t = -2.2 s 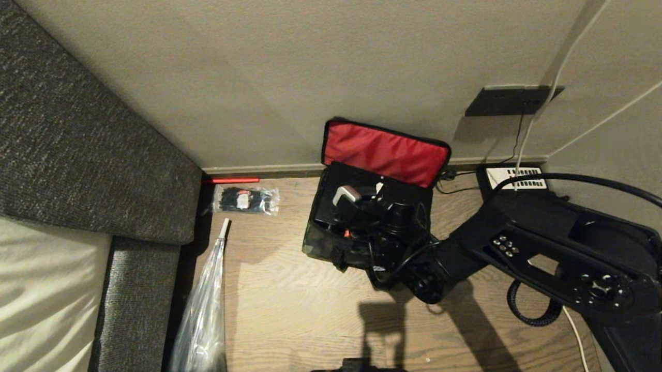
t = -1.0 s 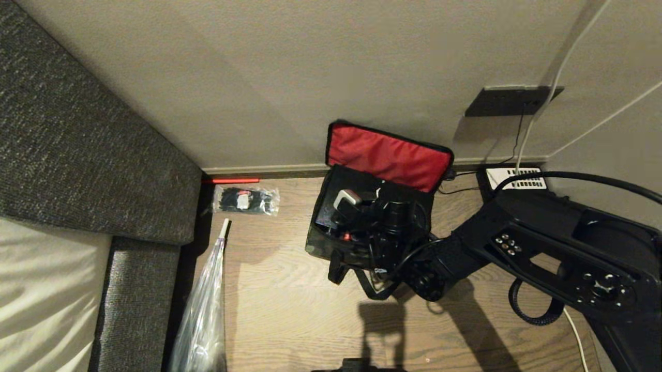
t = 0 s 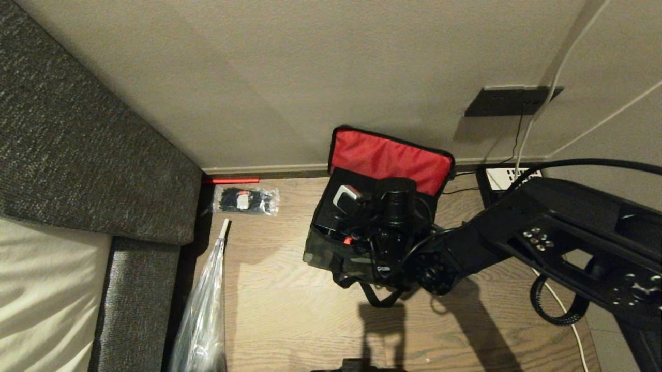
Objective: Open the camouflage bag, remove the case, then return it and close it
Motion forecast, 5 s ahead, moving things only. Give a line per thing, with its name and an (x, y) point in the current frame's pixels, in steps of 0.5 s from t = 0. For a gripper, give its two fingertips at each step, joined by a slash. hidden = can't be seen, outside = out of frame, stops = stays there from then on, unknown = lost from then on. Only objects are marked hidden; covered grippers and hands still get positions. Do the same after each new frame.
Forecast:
camouflage bag with red-lined lid: (379, 207) (368, 208) (367, 209) (374, 195) (381, 188) (385, 190) (382, 203) (375, 209) (372, 213) stops
black case with handle: (372, 221) (363, 230) (363, 231) (371, 206) (377, 192) (380, 196) (375, 212) (368, 223) (366, 227) (365, 230) (369, 238)
robot's right gripper: (371, 191)/(373, 187) (360, 214)/(362, 212) (361, 219)/(363, 216) (367, 183)/(369, 180) (377, 162)/(379, 158) (379, 167)/(382, 163) (378, 190)/(381, 187) (367, 205)/(369, 201) (361, 212)/(363, 209) (367, 212)/(369, 209) (367, 227)/(369, 224)

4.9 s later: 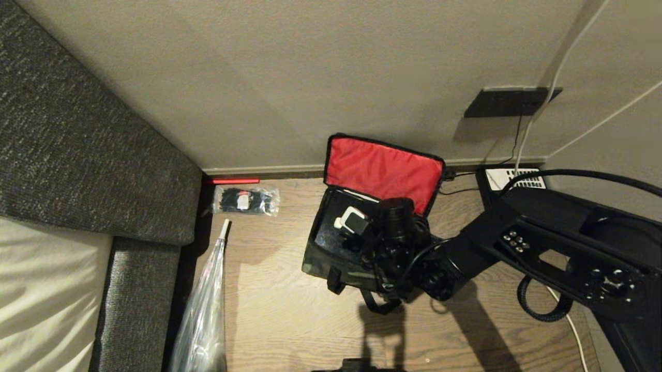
black case with handle: (368, 235) (370, 246) (372, 254) stops
robot's right gripper: (367, 223)/(369, 220) (368, 233)/(370, 230) (368, 245)/(369, 242) (366, 247)/(368, 244) (360, 259)/(370, 237) (367, 272)/(380, 240) (369, 264)/(385, 232) stops

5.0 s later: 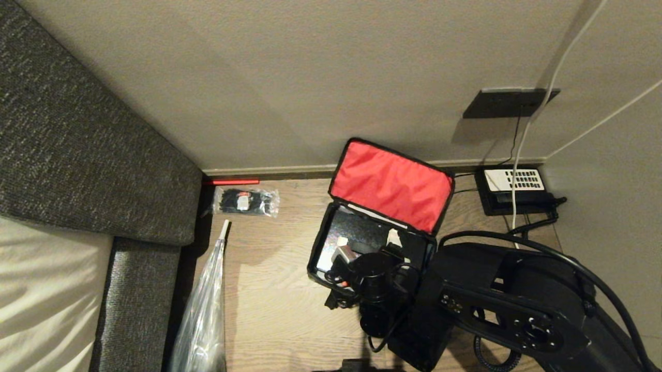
camouflage bag with red-lined lid: (380, 222) (380, 222) (380, 222) (380, 221) (380, 217) (380, 216) (381, 216) (383, 215) (373, 214) stops
black case with handle: (372, 255) (372, 255) (372, 255) (373, 254) (374, 245) (374, 243) (375, 241) (376, 239) (367, 236) (369, 226) (370, 216)
robot's right gripper: (371, 263)/(389, 232) (368, 260)/(381, 228) (370, 250)/(381, 218) (371, 244)/(382, 212) (371, 231)/(384, 200) (372, 228)/(385, 198) (376, 224)/(381, 212) (373, 221)/(374, 218) (364, 217)/(365, 214) (369, 203)/(370, 201) (369, 189)/(370, 186)

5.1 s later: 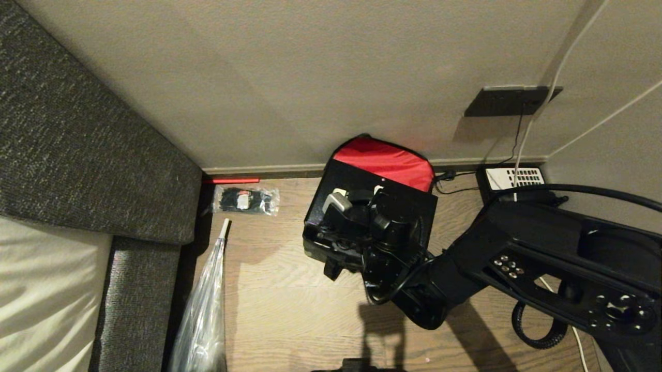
black case with handle: (370, 215) (377, 201) (391, 196) (421, 198) (452, 198) (474, 199) (496, 204) (507, 215) (510, 231) (510, 245) (508, 255)
robot's right gripper: (369, 187)/(371, 184) (376, 177)/(377, 173) (392, 172)/(394, 168) (424, 168)/(427, 165) (471, 167)/(474, 163) (504, 168)/(507, 164) (530, 171)/(534, 168) (551, 183)/(555, 180) (555, 200)/(558, 198) (550, 219)/(553, 217) (537, 233)/(540, 231)

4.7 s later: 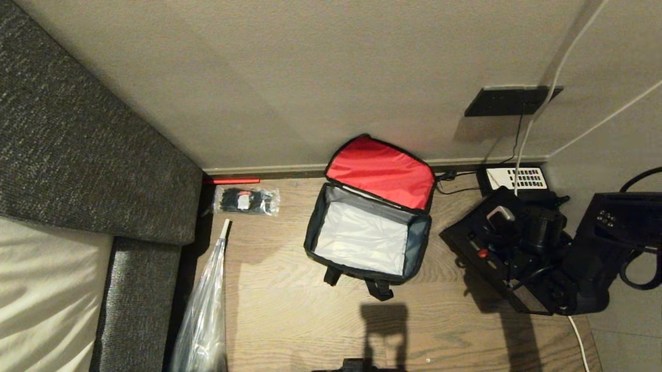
robot's right gripper: (545, 227)/(547, 225) (528, 243)/(541, 233) (513, 257)/(537, 234) (554, 234)/(555, 233) (650, 267)/(652, 266) outside outside outside outside outside outside

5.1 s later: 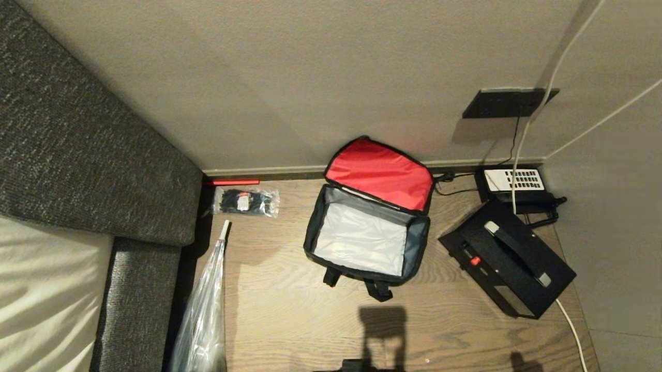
robot's right gripper: outside outside outside outside outside outside outside outside (564, 215)/(566, 215) (553, 232)/(554, 232) (514, 244)/(521, 238)

